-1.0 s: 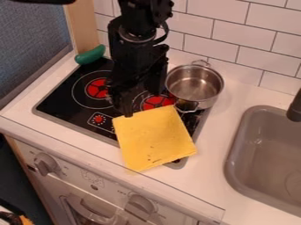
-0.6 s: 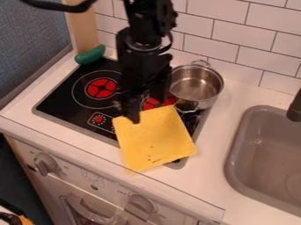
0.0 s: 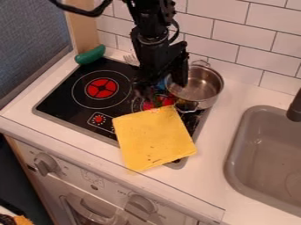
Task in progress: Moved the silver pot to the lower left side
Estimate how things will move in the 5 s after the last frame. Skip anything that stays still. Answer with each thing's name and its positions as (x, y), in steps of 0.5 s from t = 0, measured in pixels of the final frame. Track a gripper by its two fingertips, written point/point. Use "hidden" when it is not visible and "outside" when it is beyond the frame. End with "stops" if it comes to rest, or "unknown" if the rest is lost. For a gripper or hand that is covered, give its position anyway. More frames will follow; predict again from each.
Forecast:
silver pot: (194, 87) (194, 87) (202, 88) (216, 89) (218, 81) (196, 64) (108, 62) (64, 79) (63, 83) (62, 87) (61, 92)
black robot gripper: (157, 107)/(182, 86) (165, 104)/(191, 87) (180, 106)/(190, 97) (189, 107)/(196, 99) (188, 100)/(196, 91) (163, 85)/(172, 77) (78, 90)/(87, 80) (38, 105)/(47, 94) (38, 109)/(52, 94) (39, 112)/(57, 94) (40, 116)/(62, 94)

